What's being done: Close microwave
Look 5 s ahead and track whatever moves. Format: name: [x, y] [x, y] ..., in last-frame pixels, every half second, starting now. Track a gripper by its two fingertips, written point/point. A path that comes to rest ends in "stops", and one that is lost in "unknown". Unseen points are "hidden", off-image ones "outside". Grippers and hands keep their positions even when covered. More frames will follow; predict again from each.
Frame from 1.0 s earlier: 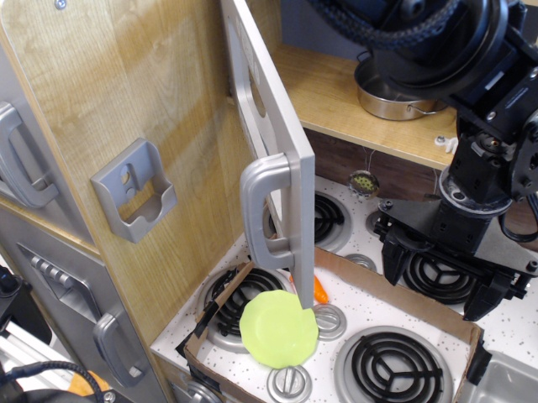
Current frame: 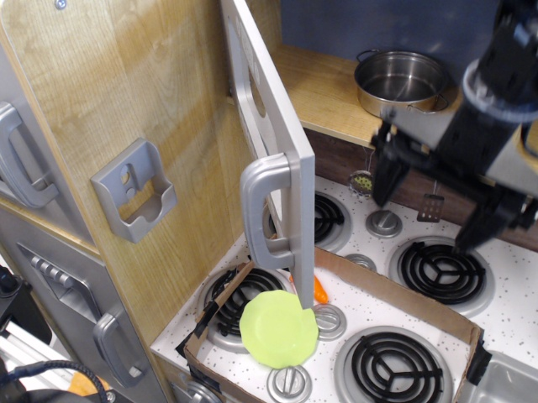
grey microwave door: [269, 133] [269, 133] [269, 133] [269, 133] [269, 133] [269, 133] [272, 132] [284, 129] [315, 120] [338, 107] [353, 95]
black robot gripper: [380, 204]/[461, 250] [360, 128]/[421, 152] [341, 52]/[381, 53] [289, 24]/[322, 35] [215, 29]/[250, 71] [181, 63]/[216, 103] [200, 101]/[236, 138] [228, 107]/[268, 145] [272, 107]/[315, 145] [301, 97]/[344, 131] [324, 83]/[364, 117]

